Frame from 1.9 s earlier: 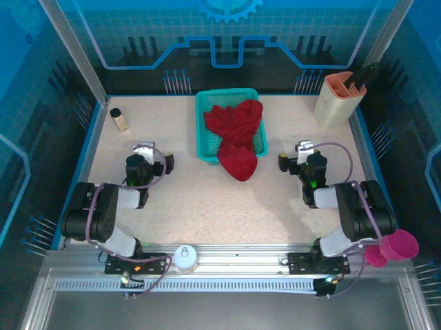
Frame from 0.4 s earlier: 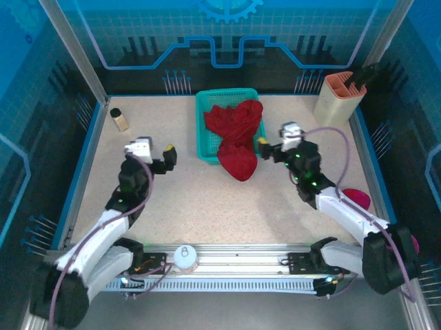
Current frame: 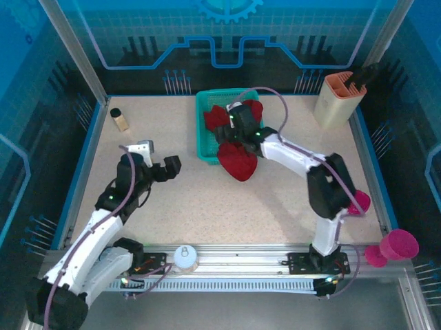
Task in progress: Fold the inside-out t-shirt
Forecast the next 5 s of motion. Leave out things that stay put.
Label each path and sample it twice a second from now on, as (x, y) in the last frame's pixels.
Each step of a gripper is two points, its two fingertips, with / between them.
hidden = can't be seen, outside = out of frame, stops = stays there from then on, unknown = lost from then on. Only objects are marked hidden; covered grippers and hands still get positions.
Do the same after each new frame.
red t-shirt: (236, 135) (235, 136) (220, 126) (221, 160) (222, 194) (227, 183) (228, 181) (227, 181) (227, 181) (225, 185) (209, 191)
teal plastic basket: (230, 126) (230, 126) (230, 126) (230, 125) (230, 125) (277, 121) (289, 120) stops
robot's left gripper: (153, 161)/(176, 158) (171, 165)/(190, 159) (169, 150)/(186, 141) (187, 171)/(206, 164) (203, 176)/(210, 175) (174, 171)/(175, 170) (182, 185)/(202, 181) (236, 168)/(245, 171) (183, 159)/(189, 158) (177, 186)/(197, 181) (161, 178)/(179, 166)
robot's right gripper: (220, 131)/(243, 125) (235, 136)/(235, 136) (220, 100)/(220, 99) (241, 150)/(261, 149) (259, 144)/(269, 143) (310, 142)/(319, 142) (278, 137)/(298, 134) (276, 143)/(295, 143) (257, 150)/(277, 148) (252, 158)/(252, 158) (200, 177)/(211, 168)

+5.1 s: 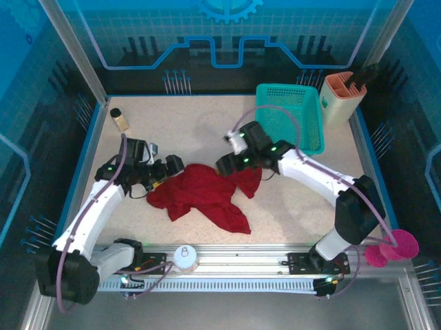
red t-shirt: (205, 192) (206, 193) (207, 193) (206, 194) (204, 183) (199, 128) (206, 136) (212, 156) (211, 156) (211, 157) (208, 159)
teal plastic basket: (289, 120) (296, 121) (302, 121) stops
robot's left gripper: (164, 180)/(182, 168) (172, 186)/(192, 175) (171, 189)/(191, 179) (178, 181)/(199, 175) (188, 183)/(194, 182) (165, 90)/(165, 90) (167, 198)/(186, 191) (160, 203)/(178, 192) (175, 197)/(194, 188) (197, 196)/(208, 193) (186, 181)/(186, 181)
robot's right gripper: (218, 167)/(232, 161) (246, 142)/(264, 136) (287, 152)/(307, 148) (249, 166)/(267, 158) (247, 190)/(252, 188) (269, 81)/(269, 81) (263, 187)/(271, 183) (248, 201)/(263, 196) (258, 206)/(259, 206) (256, 220)/(269, 217) (260, 198)/(261, 198)

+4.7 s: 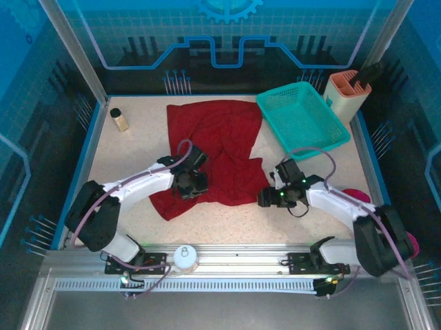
red t-shirt: (211, 157) (205, 160) (203, 163) (203, 164) (203, 161) (201, 158) (198, 157) (194, 157) (189, 157) stops
robot's left gripper: (202, 192)/(202, 192) (171, 169)/(173, 168) (171, 210)/(190, 202) (218, 230)/(236, 232) (198, 210)/(199, 210) (186, 209)/(187, 209) (168, 186)/(168, 186) (133, 146)/(133, 146) (129, 170)/(129, 170) (129, 170)/(129, 170) (125, 159)/(126, 159)
robot's right gripper: (261, 202)/(276, 202) (235, 209)/(236, 209) (226, 194)/(239, 191) (252, 154)/(267, 157) (242, 148)/(256, 150) (244, 138)/(254, 139) (251, 138)/(251, 138) (238, 127)/(252, 127) (242, 142)/(255, 139) (245, 144)/(248, 143) (252, 133)/(253, 133)

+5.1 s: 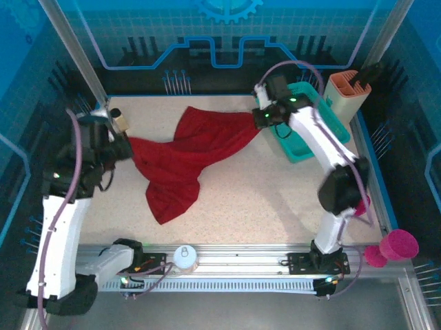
red t-shirt: (188, 154) (224, 155) (218, 140) (213, 124) (197, 164) (196, 189) (196, 187) (196, 181) (196, 175) stops
robot's left gripper: (121, 141)/(122, 141) (59, 99)/(60, 99) (119, 80)/(119, 80) (90, 63)/(91, 63) (6, 71)/(6, 72) (137, 63)/(143, 64) (150, 98)/(167, 99) (164, 154)/(179, 149) (173, 141)/(186, 136) (160, 152)/(176, 144) (154, 168)/(168, 160)
robot's right gripper: (257, 121)/(258, 121) (348, 117)/(349, 117) (285, 110)/(286, 110) (312, 95)/(313, 95) (324, 105)/(325, 104) (251, 112)/(253, 112) (243, 138)/(255, 136) (235, 166)/(246, 164) (243, 160)/(253, 160) (235, 173)/(248, 171) (242, 171)/(253, 167)

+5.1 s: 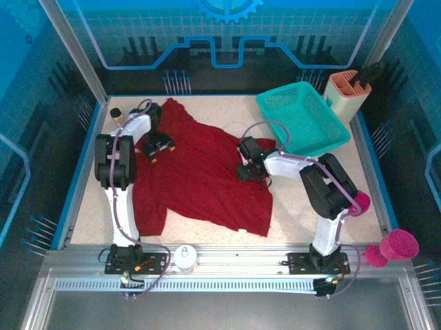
red t-shirt: (197, 173) (197, 172) (201, 166) stops
robot's left gripper: (157, 160)/(170, 152) (182, 134)/(198, 131) (198, 121)/(215, 120) (195, 143)/(212, 140) (173, 138)/(188, 132) (173, 136)/(190, 129) (209, 186)/(226, 194) (227, 203)/(239, 219) (246, 202)/(257, 218) (259, 204)/(260, 206) (256, 200)/(263, 208)
robot's right gripper: (242, 176)/(252, 172) (215, 215)/(224, 208) (227, 201)/(242, 195) (254, 204)/(260, 203) (264, 193)/(272, 192) (272, 201)/(284, 203) (266, 199)/(270, 201) (274, 188)/(274, 189) (272, 181)/(272, 181) (275, 172)/(275, 172) (276, 168)/(276, 168)

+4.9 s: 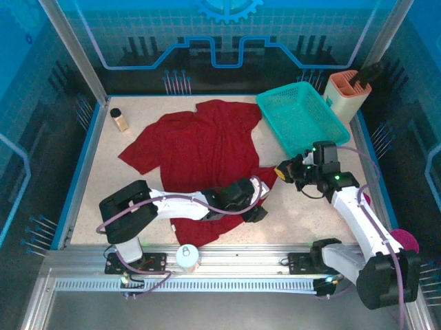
red t-shirt: (203, 164) (204, 164) (204, 164) (204, 164) (204, 164) (203, 164) (203, 164) (204, 163) (205, 161) (205, 159) (216, 155)
robot's left gripper: (255, 199)/(264, 210) (250, 200)/(258, 208) (257, 203)/(266, 213) (245, 212)/(247, 213) (234, 198)/(234, 198) (216, 172)/(216, 172) (221, 162)/(221, 162) (219, 162)/(220, 162) (219, 151)/(219, 151) (198, 125)/(198, 125) (162, 146)/(162, 146)
robot's right gripper: (276, 169)/(276, 169) (280, 165)/(280, 165) (281, 164)/(281, 164) (282, 163)/(282, 163) (282, 160)/(283, 161) (267, 182)/(268, 182) (239, 205)/(247, 196) (214, 204)/(221, 187) (196, 175)/(213, 158) (216, 178)/(217, 178) (228, 122)/(228, 121)

